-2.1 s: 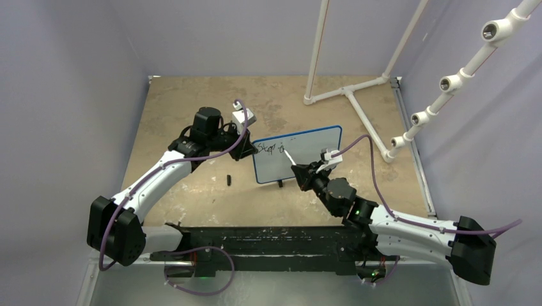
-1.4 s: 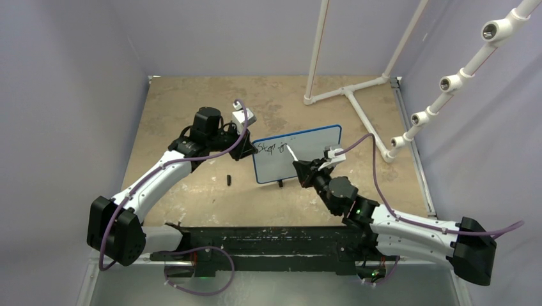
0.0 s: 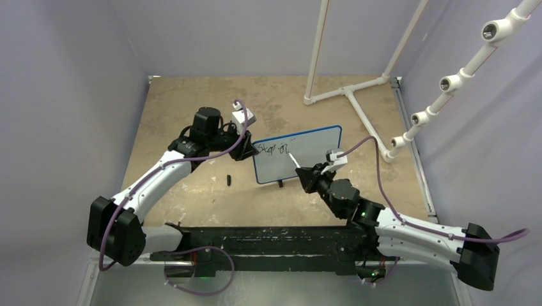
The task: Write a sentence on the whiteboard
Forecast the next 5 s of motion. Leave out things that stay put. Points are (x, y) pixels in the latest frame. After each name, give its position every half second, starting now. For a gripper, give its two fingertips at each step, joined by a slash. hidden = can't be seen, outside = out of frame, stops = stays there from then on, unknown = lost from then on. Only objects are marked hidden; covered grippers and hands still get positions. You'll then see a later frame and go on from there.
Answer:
white marker pen: (297, 166) (302, 164) (308, 161) (312, 160) (309, 161) (303, 165) (299, 167) (297, 167) (295, 166) (297, 164) (300, 161)
robot's left gripper: (255, 146)/(258, 151) (253, 140)/(260, 150) (282, 130)/(288, 141) (289, 136)/(292, 140) (291, 142)/(292, 143) (287, 143)/(287, 144) stops
robot's right gripper: (298, 168)/(299, 167) (302, 164)/(303, 163) (309, 162)/(310, 162) (311, 162)/(312, 162) (311, 164)/(312, 163) (303, 167)/(304, 166) (299, 169)/(300, 168) (295, 168)/(295, 167) (295, 167)/(296, 167) (298, 164)/(299, 164) (300, 161)/(301, 161)

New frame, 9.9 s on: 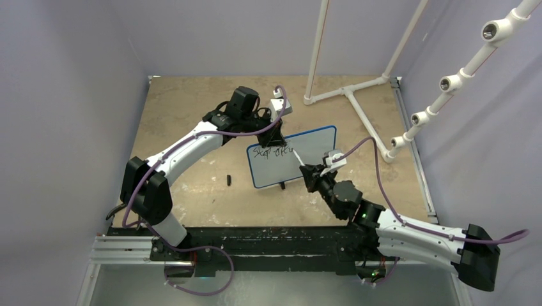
white marker pen: (302, 163) (300, 162) (304, 160) (310, 159) (312, 160) (313, 159) (312, 160) (311, 161) (312, 160) (316, 156) (310, 161)
robot's left gripper: (286, 143)/(286, 144) (285, 143)/(286, 144) (286, 144)/(286, 145) (285, 144)/(286, 146) (286, 140)/(290, 150) (293, 134)/(297, 141) (297, 138)/(298, 139) stops
robot's right gripper: (302, 164)/(303, 164) (300, 163)/(301, 163) (303, 162)/(304, 161) (310, 161)/(311, 161) (312, 162)/(313, 162) (313, 161)/(314, 161) (311, 162)/(312, 162) (309, 163)/(310, 163) (311, 162)/(312, 162) (314, 158)/(315, 157) (309, 161)/(310, 161)

